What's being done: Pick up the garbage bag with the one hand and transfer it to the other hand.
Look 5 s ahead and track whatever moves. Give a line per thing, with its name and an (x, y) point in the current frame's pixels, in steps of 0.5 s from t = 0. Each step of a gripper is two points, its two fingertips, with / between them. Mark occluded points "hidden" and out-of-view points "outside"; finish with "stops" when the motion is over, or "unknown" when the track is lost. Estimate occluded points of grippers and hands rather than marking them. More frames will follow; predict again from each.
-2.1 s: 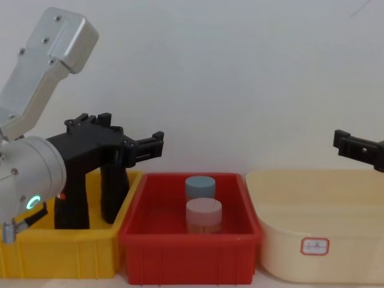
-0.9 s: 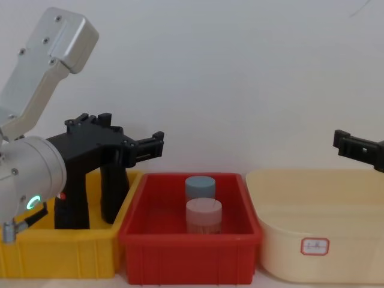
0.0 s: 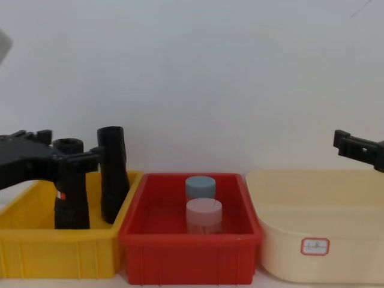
black garbage bag roll: (71, 191) (71, 191) (71, 191) (71, 191) (71, 191) (76, 182) (82, 172) (109, 107) (159, 58) (202, 73) (244, 88)
robot's left gripper: (50, 135)/(99, 153) (33, 144)/(80, 159) (38, 154)/(84, 167) (47, 156)/(91, 169) (58, 157)/(91, 167) (65, 158)/(87, 165) (81, 135)/(98, 141) (109, 66)/(124, 70) (157, 8)/(172, 9) (230, 33)/(246, 34) (259, 47)/(275, 48)
robot's right gripper: (335, 135)/outside (335, 135)/outside (335, 135)/outside (335, 135)/outside (335, 135)/outside (335, 135)/outside (335, 135)/outside (335, 135)/outside (335, 135)/outside (335, 134)/outside (321, 133)/(372, 123)

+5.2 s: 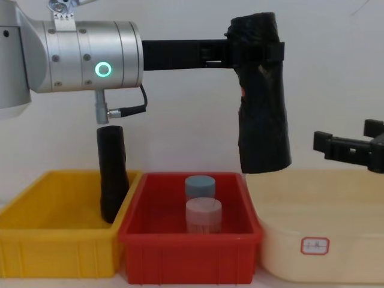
black garbage bag roll: (261, 94) (264, 95) (267, 97) (268, 98) (268, 98) (267, 98) (258, 97) (256, 95) (255, 95) (254, 94) (262, 98)
robot's left gripper: (264, 50)/(280, 51) (269, 53)/(286, 54) (271, 53)/(287, 55) (271, 54)/(288, 55) (271, 53)/(288, 55) (271, 53)/(288, 55) (271, 53)/(288, 55) (271, 53)/(288, 55) (272, 53)/(288, 55) (266, 53)/(297, 56) (256, 50)/(297, 52)
robot's right gripper: (315, 137)/(362, 124) (302, 149)/(341, 128) (290, 151)/(327, 127) (269, 144)/(307, 121) (242, 133)/(280, 111) (223, 123)/(260, 103) (222, 117)/(249, 104) (222, 115)/(245, 104) (222, 114)/(245, 103) (222, 112)/(244, 101) (232, 112)/(255, 102)

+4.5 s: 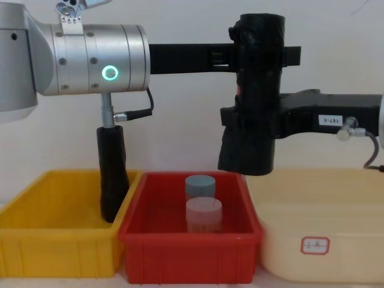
black garbage bag roll: (254, 94) (262, 98) (296, 94) (325, 143) (353, 192) (376, 232) stops
robot's left gripper: (266, 53)/(297, 56) (256, 50)/(297, 52) (223, 41)/(260, 38) (178, 45)/(215, 42) (140, 60)/(179, 60) (123, 68)/(163, 69) (117, 70)/(158, 72) stops
robot's right gripper: (222, 112)/(244, 101) (232, 112)/(255, 102) (268, 107)/(292, 98) (310, 109)/(336, 101) (321, 116)/(366, 104) (322, 118)/(366, 106) (289, 131)/(329, 114) (246, 147)/(280, 128) (217, 162)/(249, 146) (194, 177)/(225, 163) (180, 187)/(211, 172)

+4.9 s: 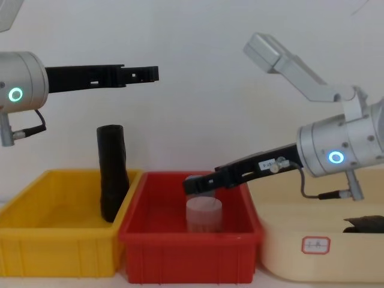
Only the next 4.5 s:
pink-lidded toothpick jar: (204, 226) (204, 226) (204, 226) (205, 224) (207, 211) (231, 157) (283, 132) (318, 182) (301, 219) (284, 218)
robot's right gripper: (182, 186)/(213, 171) (178, 201)/(208, 184) (180, 215)/(209, 196) (185, 217)/(205, 201) (187, 207)/(205, 194) (211, 138)/(232, 130) (269, 98)/(293, 94) (313, 121)/(339, 115) (321, 132)/(361, 120) (325, 118)/(368, 106)

